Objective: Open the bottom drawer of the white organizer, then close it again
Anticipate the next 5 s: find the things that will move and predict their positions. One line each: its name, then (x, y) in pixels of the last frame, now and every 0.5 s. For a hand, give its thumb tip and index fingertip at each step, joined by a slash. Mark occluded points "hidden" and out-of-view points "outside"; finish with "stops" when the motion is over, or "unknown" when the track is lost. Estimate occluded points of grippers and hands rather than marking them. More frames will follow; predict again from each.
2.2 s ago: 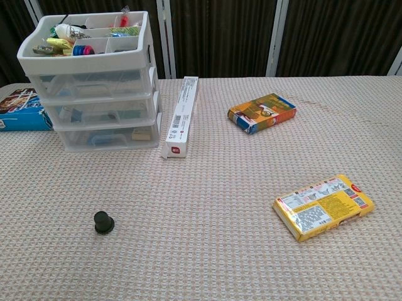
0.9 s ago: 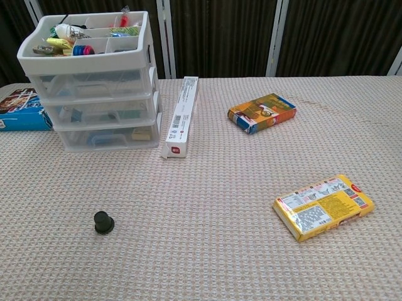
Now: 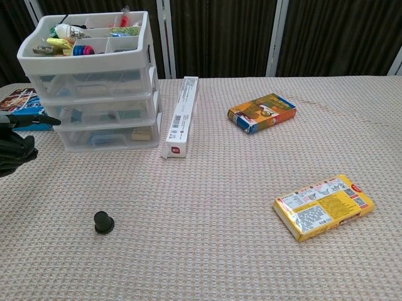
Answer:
clear plastic drawer: (102, 109) (102, 109) (102, 109) (102, 109) (103, 109) (104, 108) (103, 112) (101, 116) stops
five-fingered robot hand: (31, 138)/(60, 122) (65, 131)/(85, 121) (84, 130)/(101, 122) (94, 128)/(111, 123) (103, 127)/(119, 124) (105, 126)/(122, 124) (102, 131)/(122, 128) (89, 141)/(115, 136) (72, 135)/(105, 127) (52, 121)/(86, 107) (50, 120)/(80, 105)

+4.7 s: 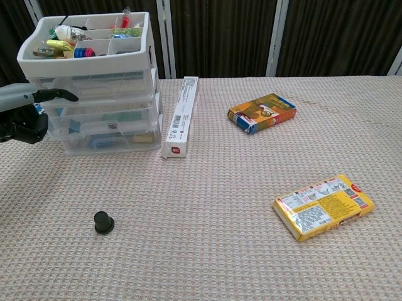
clear plastic drawer: (100, 117) (99, 117) (99, 117) (99, 118) (98, 120) (92, 129) (86, 138) stops
five-fingered robot hand: (45, 116)/(77, 100) (53, 123)/(82, 109) (51, 118)/(80, 105) (50, 116)/(81, 112) (50, 124)/(79, 126) (50, 124)/(73, 142) (36, 137)/(62, 156) (41, 150)/(66, 121) (30, 180)/(71, 116) (51, 219)/(72, 187) (79, 219)/(92, 204)

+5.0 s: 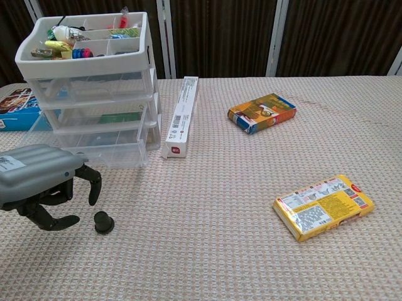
small black cap: (104, 223) (104, 222) (105, 222) (104, 223) (104, 223) (102, 226) (109, 207) (114, 149) (91, 126) (92, 141) (94, 146)
five-fingered robot hand: (79, 219)/(92, 204) (91, 226)/(104, 212) (94, 223)/(104, 211) (95, 219)/(111, 203) (92, 224)/(109, 207) (94, 229)/(104, 217) (101, 209)/(109, 197) (105, 150)/(113, 139) (83, 127)/(89, 117) (71, 121)/(84, 108) (69, 119)/(88, 104)

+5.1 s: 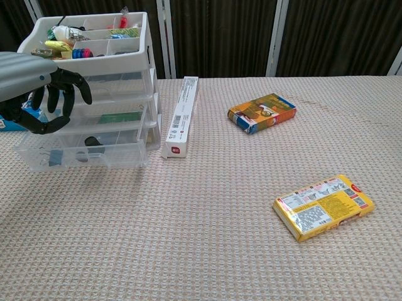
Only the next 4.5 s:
small black cap: (94, 146) (94, 146) (94, 146) (98, 143) (100, 134) (100, 125) (97, 117) (97, 112) stops
clear plastic drawer: (87, 136) (87, 136) (87, 136) (90, 132) (92, 127) (93, 121) (93, 115) (92, 111) stops
five-fingered robot hand: (68, 119)/(89, 103) (18, 165)/(75, 162) (16, 204)/(70, 207) (30, 198)/(87, 201) (31, 188)/(87, 189) (33, 177)/(85, 175) (36, 167)/(85, 163) (44, 160)/(88, 155) (47, 152)/(90, 146) (19, 113)/(62, 106)

